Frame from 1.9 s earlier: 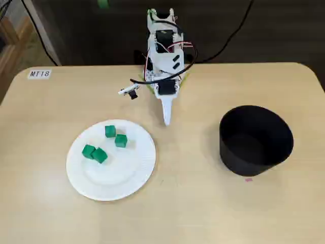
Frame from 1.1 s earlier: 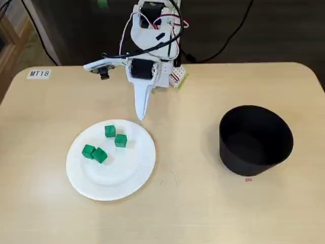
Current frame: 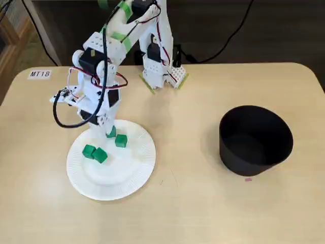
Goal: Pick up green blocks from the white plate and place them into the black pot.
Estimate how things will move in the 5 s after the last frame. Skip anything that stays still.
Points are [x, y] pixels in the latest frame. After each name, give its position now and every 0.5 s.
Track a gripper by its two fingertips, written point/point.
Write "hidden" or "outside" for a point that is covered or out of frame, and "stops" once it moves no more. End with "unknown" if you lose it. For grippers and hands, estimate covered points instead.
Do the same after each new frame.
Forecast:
green block: [100, 156] [100, 156] [100, 156] [98, 159] [157, 138] [248, 125] [260, 134] [252, 147] [245, 158] stops
gripper: [106, 134]/[103, 137] [106, 141]/[91, 158] [105, 148]/[90, 165] [101, 158]/[96, 164] [117, 148]/[112, 151] [269, 123]/[276, 122] [263, 130]/[271, 131] [259, 130]/[281, 133] [197, 131]/[197, 131] [116, 120]/[116, 120] [105, 129]/[100, 136]

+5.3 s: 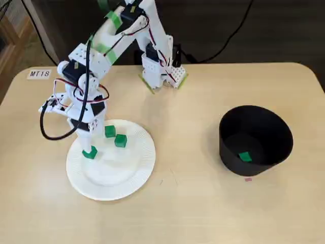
green block: [90, 152] [90, 152] [91, 150] [129, 145] [269, 121] [251, 133] [254, 145] [257, 157] stops
gripper: [99, 135]/[89, 150] [94, 146]/[84, 162] [94, 149]/[90, 155] [116, 154]/[112, 159] [271, 124]/[278, 125] [254, 131]/[263, 133] [232, 128]/[233, 128] [138, 124]/[138, 124] [127, 118]/[127, 118] [124, 124]/[119, 137] [124, 135]/[119, 153]

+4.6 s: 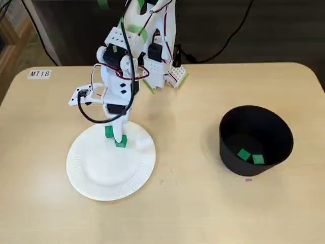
green block: [244, 155] [244, 155] [244, 155] [244, 155] [244, 155] [244, 155] [238, 151] stops
green block: [258, 160] [258, 160] [258, 160] [258, 160] [258, 160] [258, 160] [263, 153] stops
green block: [121, 141] [121, 141] [119, 144] [155, 142] [205, 136] [246, 133] [243, 161] stops
gripper: [124, 124]/[118, 141] [123, 137]/[117, 155] [122, 143]/[120, 149] [116, 151]/[113, 155] [262, 127]/[268, 126] [262, 135]/[268, 135] [247, 132]/[253, 132] [145, 128]/[145, 128] [116, 115]/[116, 115] [112, 119]/[107, 138] [111, 125]/[107, 143]

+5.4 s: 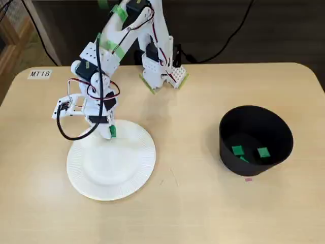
green block: [110, 131] [123, 132] [191, 128] [252, 114] [250, 117] [243, 154] stops
gripper: [111, 127]/[108, 138] [111, 136]/[109, 142] [202, 124]/[205, 122] [249, 117]/[255, 116] [249, 118]/[255, 118] [248, 117]/[253, 117] [182, 116]/[182, 116] [159, 117]/[159, 117] [160, 124]/[160, 124] stops

